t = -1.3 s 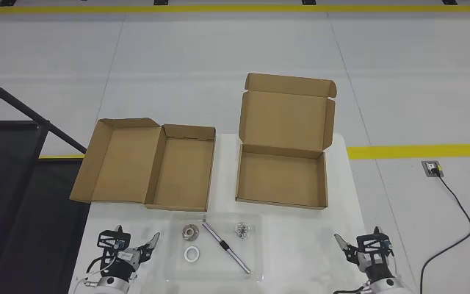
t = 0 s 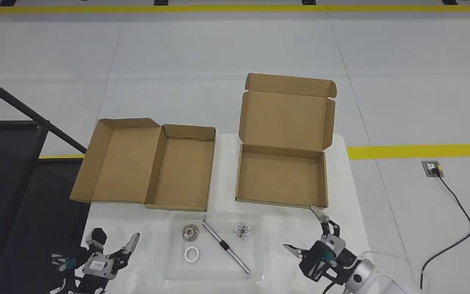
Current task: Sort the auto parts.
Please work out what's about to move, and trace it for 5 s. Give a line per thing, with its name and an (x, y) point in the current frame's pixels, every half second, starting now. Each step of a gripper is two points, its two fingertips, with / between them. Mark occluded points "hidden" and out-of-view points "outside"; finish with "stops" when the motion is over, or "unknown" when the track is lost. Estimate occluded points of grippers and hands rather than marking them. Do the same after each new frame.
round silver perforated hub: (242, 231) hidden hidden hidden hidden hidden hidden hidden (253, 201) (259, 180) (260, 169)
left gripper: (96, 231)/(138, 234) (91, 230)/(133, 231) (85, 228)/(127, 227) (80, 227)/(122, 224) stops
right gripper: (283, 245)/(311, 206) (267, 244)/(287, 203) (250, 243)/(264, 201) (233, 243)/(240, 198) (234, 248)/(235, 209) (237, 249)/(233, 215) (240, 242)/(236, 217) (237, 237)/(234, 220) (247, 214)/(250, 199) (256, 186)/(262, 172) (257, 175)/(264, 162)

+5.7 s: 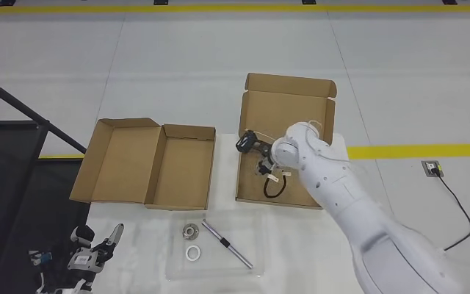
right gripper: (257, 173)/(264, 160) (255, 171)/(261, 158) (259, 177)/(266, 165) (255, 182)/(269, 163) (237, 180)/(251, 153) (219, 182)/(231, 147) (214, 204)/(221, 167) (209, 225)/(212, 187) (205, 244)/(206, 205) (203, 258)/(207, 221) (214, 256)/(222, 229)

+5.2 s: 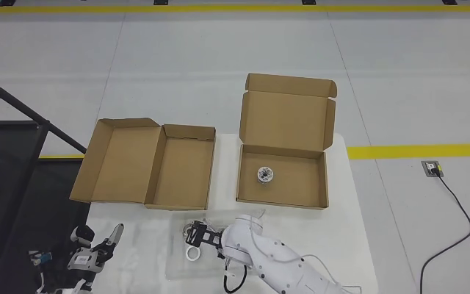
metal shaft with black band: (228, 245) (228, 245) hidden hidden (220, 210) (227, 209) (249, 198) (289, 171) (289, 174) (289, 178) (289, 181)
right gripper: (218, 256)/(228, 232) (220, 252)/(229, 235) (221, 247)/(227, 238) (220, 238)/(224, 232) (219, 221)/(223, 215) (227, 212)/(230, 206) (249, 201)/(254, 195) (287, 174)/(293, 170) (286, 179)/(294, 172) (286, 183)/(295, 175) (280, 189)/(290, 179)

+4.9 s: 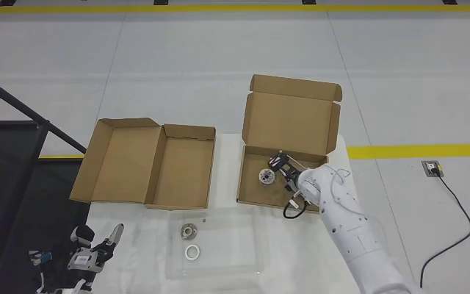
right gripper: (285, 187)/(296, 177) (259, 200)/(268, 184) (234, 214)/(240, 191) (208, 228)/(212, 198) (198, 233)/(203, 199) (187, 237)/(194, 199) (187, 244)/(189, 207) (187, 251)/(183, 215) (188, 249)/(183, 216) (187, 244)/(183, 219) (188, 242)/(184, 220)

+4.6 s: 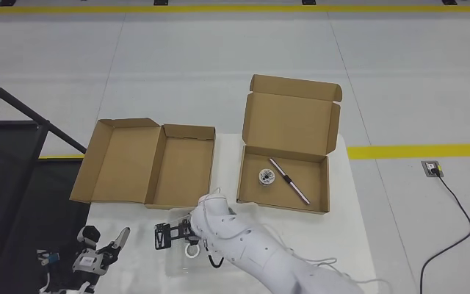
white ring: (192, 251) (192, 251) (192, 251) (191, 251) (191, 251) (192, 250) (193, 248) hidden hidden (192, 260) (192, 260)
steel flange bearing: (187, 228) (187, 228) (187, 228) (186, 227) (185, 226) (185, 223) (184, 213) (183, 215) (182, 221) (181, 226) (181, 226)
clear plastic tray: (214, 240) (214, 240) (214, 240) (214, 240) (213, 240) (212, 237) (209, 232) (207, 233) (206, 238) stops
right gripper: (187, 243)/(183, 220) (189, 241)/(185, 220) (191, 240)/(187, 220) (190, 242)/(186, 220) (189, 247)/(184, 221) (188, 251)/(182, 219) (187, 252)/(178, 210) (184, 258)/(169, 223) (187, 265)/(171, 230) (199, 271)/(185, 235) (196, 269)/(184, 237)

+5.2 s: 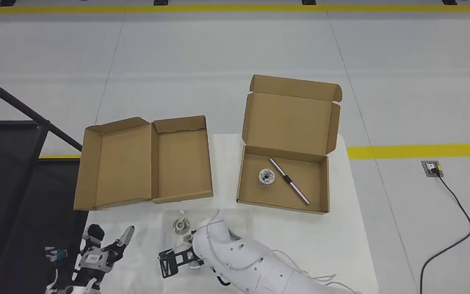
white ring: (192, 260) (192, 259) (193, 256) (194, 253) (187, 249) (188, 240) (192, 217) (195, 192) (196, 176) (198, 183) (200, 191)
left gripper: (91, 226)/(133, 226) (92, 226)/(134, 226) (90, 226)/(132, 226) (90, 226)/(131, 226) (89, 226)/(131, 226) (88, 226)/(131, 226) (89, 223)/(131, 222) (86, 219)/(128, 216) (72, 217)/(112, 209) (61, 220)/(98, 211) (54, 223)/(91, 212)
right gripper: (195, 268)/(184, 238) (195, 265)/(184, 241) (196, 263)/(189, 245) (196, 260)/(191, 245) (188, 257)/(184, 242) (188, 247)/(189, 232) (191, 224)/(192, 209) (192, 198)/(196, 184) (194, 182)/(199, 169) (196, 188)/(201, 176) (198, 197)/(203, 184)

